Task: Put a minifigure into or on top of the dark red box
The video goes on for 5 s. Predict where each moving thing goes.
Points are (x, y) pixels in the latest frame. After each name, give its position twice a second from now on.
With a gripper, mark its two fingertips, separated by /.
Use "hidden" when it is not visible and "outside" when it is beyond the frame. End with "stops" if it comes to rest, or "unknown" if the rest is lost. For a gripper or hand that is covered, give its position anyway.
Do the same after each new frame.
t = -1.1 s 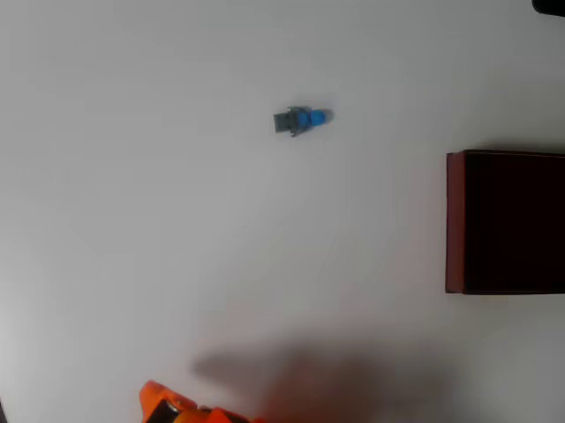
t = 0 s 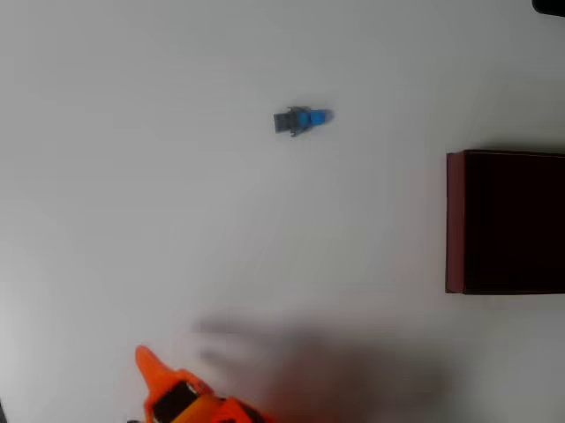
gripper: (165, 366)/(148, 351) (208, 305)/(187, 264) (270, 230)/(254, 177) (295, 181)/(279, 131) (303, 157)/(288, 109) (307, 149)/(295, 104) (310, 130)/(300, 91) (317, 136)/(309, 100) (311, 140)/(309, 133) (339, 149)/(337, 140) (504, 243)/(508, 235)

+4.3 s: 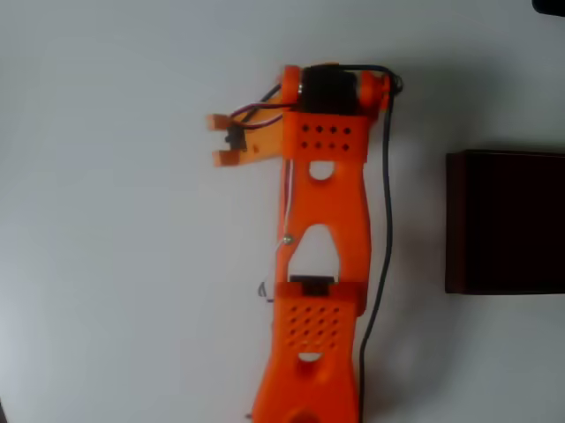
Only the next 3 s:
gripper: (307, 132)/(305, 124) (463, 222)/(465, 213) (515, 212)/(520, 205) (521, 216)/(540, 180) (239, 289)/(233, 280) (177, 360)/(177, 360) (176, 357)/(176, 357)

